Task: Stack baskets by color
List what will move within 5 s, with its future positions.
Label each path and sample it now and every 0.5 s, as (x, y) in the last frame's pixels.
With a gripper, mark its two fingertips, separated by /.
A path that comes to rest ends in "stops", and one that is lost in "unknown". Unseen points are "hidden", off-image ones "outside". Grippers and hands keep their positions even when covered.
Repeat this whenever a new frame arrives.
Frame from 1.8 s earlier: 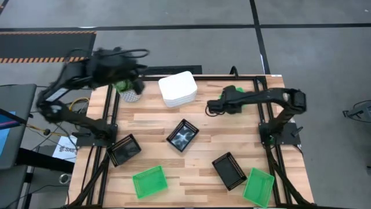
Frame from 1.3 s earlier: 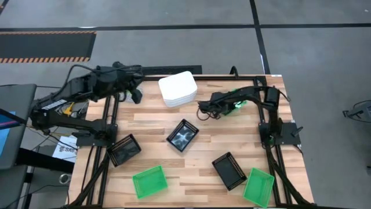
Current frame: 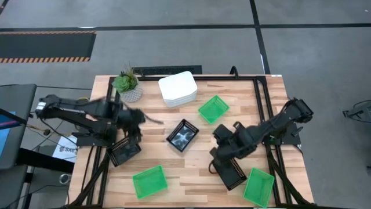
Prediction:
green plastic basket: (150, 182) (150, 182) (150, 183) (150, 185) (150, 185) (148, 183) (153, 173) (163, 156) (189, 117) (206, 108) (214, 110)
robot's left gripper: (141, 131)/(142, 136) (152, 150)/(153, 156) (148, 162)/(149, 168) (148, 163)/(149, 169) (148, 170)/(149, 176) (143, 170)/(144, 176) (147, 169)/(147, 169) (157, 151)/(157, 151) (187, 106)/(187, 106) (203, 103)/(203, 103) (206, 106)/(206, 106)
robot's right gripper: (218, 140)/(220, 138) (222, 150)/(224, 148) (224, 153)/(226, 151) (225, 154)/(226, 152) (224, 155)/(226, 153) (224, 157)/(226, 154) (224, 157)/(225, 155) (225, 160)/(226, 158) (225, 161)/(227, 159) (223, 159)/(225, 157) (221, 161)/(223, 159)

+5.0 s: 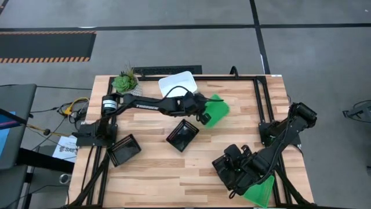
green plastic basket: (214, 110) (214, 110) (213, 106) (210, 112) (208, 114) (209, 116) stops
green plastic basket: (213, 111) (213, 111) (213, 110) (210, 114) (209, 116) stops
green plastic basket: (259, 187) (259, 187) (259, 187) (259, 187) (259, 187) (259, 187) (259, 187) (258, 187) (257, 188) (247, 180) (225, 166)
black plastic basket: (230, 171) (230, 171) (230, 171) (230, 171) (230, 171) (230, 171) (230, 171) (230, 171) (230, 171) (221, 164) (203, 151)
robot's left gripper: (206, 106)/(206, 106) (204, 105)/(204, 105) (204, 103)/(204, 103) (203, 108)/(203, 108) (201, 111)/(201, 111) (200, 112)/(202, 114) (198, 109)/(201, 114) (198, 115)/(201, 121) (194, 119)/(195, 126) (173, 107)/(174, 116) (154, 101)/(157, 110)
robot's right gripper: (221, 161)/(223, 159) (221, 161)/(223, 159) (221, 160)/(223, 159) (221, 159)/(223, 158) (221, 160)/(223, 158) (221, 160)/(223, 158) (229, 160)/(231, 159) (246, 168)/(249, 167) (259, 186)/(262, 186) (246, 178)/(249, 177) (211, 159)/(213, 158)

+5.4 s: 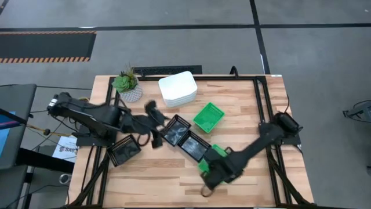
black plastic basket: (175, 130) (175, 130) (175, 130) (171, 127) (166, 123) (163, 121) (163, 121) (163, 122) (163, 123) stops
black plastic basket: (194, 146) (194, 146) (194, 146) (181, 134) (169, 122) (159, 114) (163, 119) (163, 120) (162, 122) stops
robot's left gripper: (171, 120)/(173, 128) (183, 142)/(182, 150) (188, 151)/(185, 158) (186, 154)/(186, 154) (184, 142)/(184, 142) (164, 123)/(164, 123) (167, 126)/(167, 126) (168, 124)/(168, 124) (168, 125)/(168, 125) stops
robot's right gripper: (211, 165)/(213, 163) (230, 175)/(232, 173) (229, 177)/(231, 175) (228, 177)/(230, 175) (227, 176)/(229, 175) (226, 175)/(228, 173) (225, 174)/(227, 172) stops

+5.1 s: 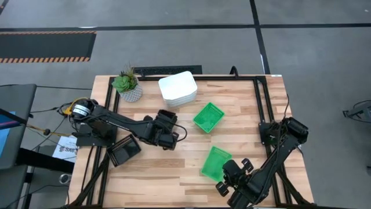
black plastic basket: (123, 150) (123, 150) (123, 150) (124, 149) (124, 148) (130, 140) (141, 128) (151, 116) (157, 113) (163, 110) (161, 116)
robot's left gripper: (164, 124)/(168, 127) (161, 123)/(165, 126) (156, 133)/(159, 137) (133, 155)/(136, 162) (126, 152)/(130, 158) (127, 155)/(128, 156) (133, 159)/(133, 159) (159, 127)/(159, 127) (168, 112)/(168, 112) (170, 119)/(170, 119) (168, 125)/(168, 125)

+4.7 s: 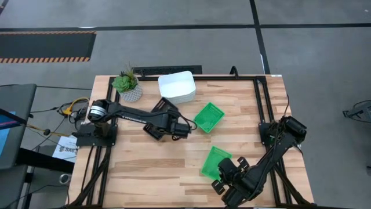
black plastic basket: (162, 113) (161, 118) (159, 119) (159, 121) (159, 122) (159, 123) (159, 123) (158, 123) (155, 121) stops
robot's left gripper: (168, 121)/(168, 121) (167, 127)/(167, 127) (166, 128)/(166, 128) (164, 128)/(164, 128) (164, 129)/(165, 130) (157, 127)/(161, 130) (163, 127)/(165, 129) (161, 129)/(161, 129) (177, 129)/(178, 129) (199, 142)/(201, 146) (202, 153)/(206, 161)
robot's right gripper: (220, 172)/(222, 170) (220, 172)/(222, 170) (220, 172)/(222, 170) (220, 172)/(222, 170) (220, 172)/(222, 170) (220, 172)/(222, 170) (220, 172)/(222, 170) (220, 174)/(221, 172) (219, 175)/(221, 173) (228, 185)/(230, 183) (234, 187)/(236, 185)

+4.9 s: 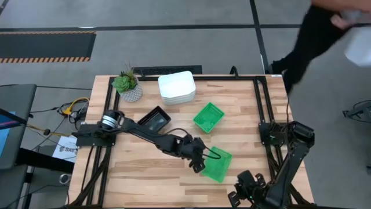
green plastic basket: (217, 164) (217, 164) (219, 164) (222, 165) (221, 164) (213, 162) (205, 159) (204, 159) (202, 153) (204, 135) (207, 116)
robot's left gripper: (201, 151)/(205, 159) (203, 153)/(207, 161) (201, 159)/(201, 159) (198, 147)/(198, 147) (199, 153)/(200, 154) (191, 146)/(194, 151) (194, 148)/(196, 153) (195, 148)/(198, 154) (192, 152)/(194, 155) (190, 138)/(190, 138) (203, 109)/(203, 109)
robot's right gripper: (234, 186)/(236, 185) (233, 188)/(235, 187) (233, 188)/(235, 187) (234, 188)/(236, 186) (238, 179)/(240, 178) (217, 166)/(219, 165) (218, 172)/(220, 170) (229, 183)/(231, 181) stops

